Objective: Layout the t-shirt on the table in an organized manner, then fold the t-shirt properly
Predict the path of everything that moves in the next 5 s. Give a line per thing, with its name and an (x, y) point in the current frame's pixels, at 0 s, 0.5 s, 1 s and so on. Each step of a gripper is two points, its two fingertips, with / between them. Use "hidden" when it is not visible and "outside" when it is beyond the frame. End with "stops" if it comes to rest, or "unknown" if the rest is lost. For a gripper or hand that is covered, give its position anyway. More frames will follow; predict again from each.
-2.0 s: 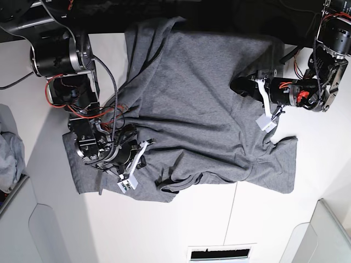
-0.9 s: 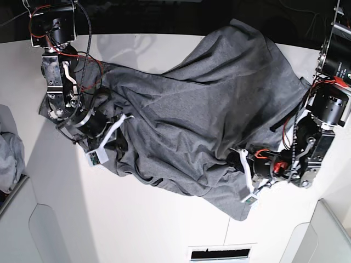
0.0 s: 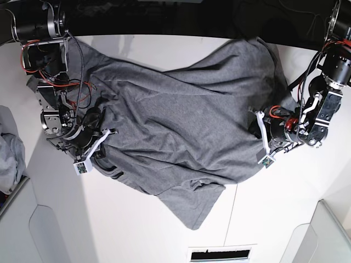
grey t-shirt: (174, 119) (167, 122) (168, 122) (170, 123) (170, 123) (170, 123) (171, 122) (172, 122) (173, 121) (173, 121) (175, 117)
robot's left gripper: (250, 126)/(244, 121) (254, 162)/(247, 157) (251, 123)/(243, 110) (253, 117)/(245, 104) (259, 117)/(251, 105) (264, 110)/(261, 106) (251, 95)/(249, 90) (252, 95)/(246, 82) (242, 79)/(237, 65) (246, 86)/(246, 85) (228, 26)/(228, 25)
robot's right gripper: (105, 154)/(105, 154) (106, 145)/(105, 145) stops

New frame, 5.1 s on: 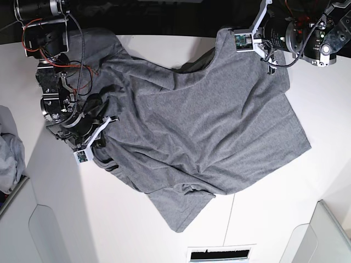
grey t-shirt: (175, 116) (177, 112) (179, 112) (181, 112) (185, 113) (192, 114) (199, 115) (205, 116) stops
robot's left gripper: (227, 23)/(227, 21) (231, 46)/(229, 31) (265, 120)/(256, 113) (291, 146)/(281, 144) (274, 163)/(264, 160) (180, 118)/(171, 110) (208, 113)/(200, 106) (214, 120)/(206, 110) (152, 98)/(144, 88) (164, 75)/(157, 66) (164, 70)/(156, 61)
robot's right gripper: (102, 149)/(102, 149) (91, 181)/(91, 181) (118, 178)/(118, 178) (91, 157)/(91, 157) (92, 166)/(92, 166) (103, 168)/(103, 168) (119, 133)/(118, 133) (113, 171)/(113, 171) (111, 165)/(111, 165) (86, 171)/(86, 171) (128, 168)/(127, 168)

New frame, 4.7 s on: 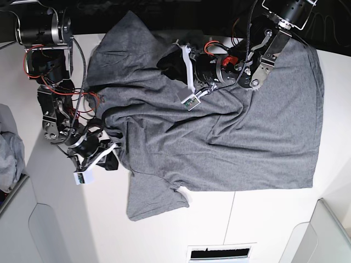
grey t-shirt: (205, 114) (204, 114) (203, 114) (203, 114) (198, 113) (187, 113) (184, 113) (181, 113) (179, 117) (179, 118) (179, 120)
robot's left gripper: (163, 73)/(155, 64) (168, 70)/(160, 60) (171, 59)/(165, 50) (170, 50)/(163, 42) (164, 60)/(158, 51) (201, 111)/(193, 101) (258, 130)/(249, 126) (262, 141)/(252, 139) (269, 163)/(259, 162) (266, 150)/(260, 147) (271, 92)/(265, 87)
robot's right gripper: (114, 174)/(114, 174) (104, 163)/(104, 163) (83, 170)/(83, 170) (124, 163)/(124, 163) (87, 159)/(87, 159) (63, 159)/(63, 159) (78, 152)/(78, 152) (79, 133)/(79, 133) (73, 159)/(72, 159) (95, 159)/(95, 159) (87, 108)/(87, 108)

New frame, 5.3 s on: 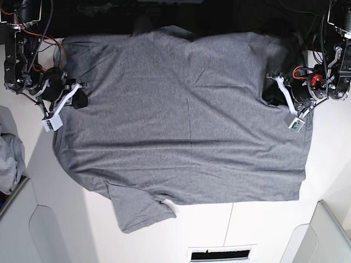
grey t-shirt: (179, 120) (170, 130) (169, 133) (169, 134) (169, 136) (169, 138) stops
robot's left gripper: (264, 96)/(258, 92) (266, 135)/(259, 133) (270, 139)/(262, 137) (276, 111)/(269, 106) (259, 100)/(252, 95) (290, 100)/(283, 94) (314, 103)/(306, 99) (305, 124)/(298, 121) (309, 93)/(303, 91) (315, 84)/(307, 82) (318, 85)/(306, 82)
robot's right gripper: (83, 106)/(83, 106) (74, 133)/(74, 133) (68, 156)/(68, 156) (81, 124)/(81, 124) (75, 117)/(75, 117) (72, 131)/(72, 131) (72, 131)/(71, 131) (54, 151)/(54, 151) (30, 99)/(30, 99) (48, 65)/(42, 63) (84, 65)/(78, 63)

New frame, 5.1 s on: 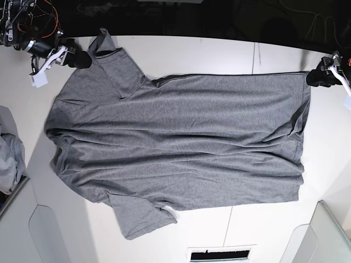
grey t-shirt: (168, 139) (168, 139) (168, 139) (171, 133) (172, 126) (172, 125) (173, 151) stops
robot's left gripper: (316, 85)/(305, 83) (314, 90)/(301, 86) (305, 91)/(290, 86) (295, 69)/(294, 68) (305, 68)/(304, 68) (326, 81)/(325, 81) (323, 116)/(322, 115) (310, 132)/(309, 132) (308, 132)/(301, 131) (329, 113)/(320, 116) (313, 108)/(303, 114)
robot's right gripper: (92, 64)/(85, 63) (102, 65)/(96, 63) (102, 65)/(96, 63) (98, 59)/(97, 59) (80, 57)/(79, 57) (62, 60)/(61, 60) (54, 119)/(53, 119) (68, 150)/(68, 150) (79, 151)/(68, 150) (40, 119)/(31, 114) (52, 108)/(40, 101)

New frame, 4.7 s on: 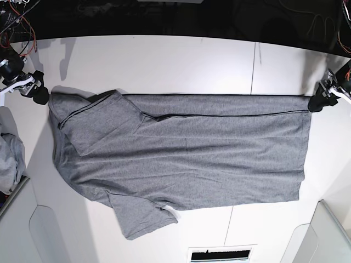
grey t-shirt: (172, 153) (172, 152) (174, 152) (176, 152) (174, 131) (170, 118) (168, 115) stops
robot's left gripper: (317, 107)/(308, 111) (307, 111)/(297, 116) (304, 112)/(298, 114) (310, 116)/(309, 116) (311, 88)/(310, 88) (312, 79)/(304, 78) (320, 119)/(311, 117) (300, 154)/(289, 151) (301, 153)/(291, 154) (299, 152)/(288, 154) (289, 149)/(281, 150)
robot's right gripper: (44, 106)/(32, 100) (54, 103)/(43, 96) (68, 124)/(59, 114) (66, 124)/(65, 123) (45, 82)/(44, 82) (47, 77)/(36, 73) (10, 126)/outside (32, 170)/(19, 163) (49, 161)/(36, 154) (62, 158)/(49, 153) (76, 157)/(66, 154)

